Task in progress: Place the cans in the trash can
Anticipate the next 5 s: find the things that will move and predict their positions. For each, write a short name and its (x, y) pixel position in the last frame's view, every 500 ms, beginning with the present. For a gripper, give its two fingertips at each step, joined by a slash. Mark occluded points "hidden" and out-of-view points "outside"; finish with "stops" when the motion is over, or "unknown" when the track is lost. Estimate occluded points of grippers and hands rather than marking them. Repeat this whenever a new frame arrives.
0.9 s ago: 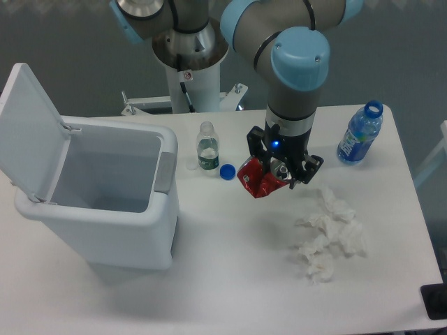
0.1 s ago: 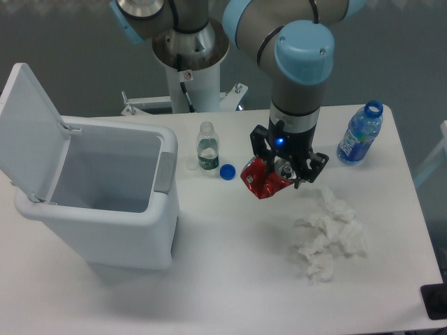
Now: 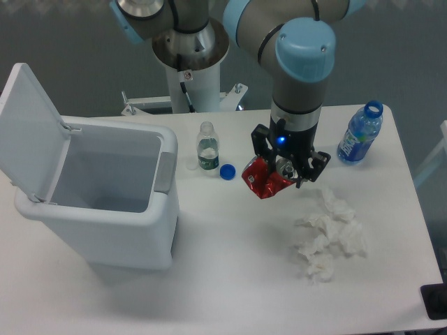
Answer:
crushed red can: (267, 177) (268, 170) (240, 154) (205, 135) (155, 126) (114, 135) (106, 143) (97, 155) (96, 161) (94, 165) (92, 167)
gripper: (297, 183)/(273, 172) (303, 174)/(276, 167) (279, 150)/(248, 147) (242, 126)/(209, 122) (189, 116)/(154, 108) (153, 132)/(119, 121) (143, 143)/(109, 131) (137, 155)/(105, 143) (132, 165)/(100, 152) (130, 167)/(99, 154) (128, 170)/(97, 157)

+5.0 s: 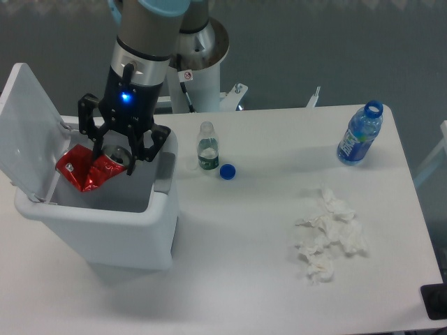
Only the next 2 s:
crushed red can: (92, 167) (92, 168) (105, 190) (119, 211) (127, 223)
gripper: (128, 170)/(97, 157) (129, 171)/(98, 159) (133, 171)/(95, 155) (136, 158)/(89, 139) (201, 140)/(147, 125)

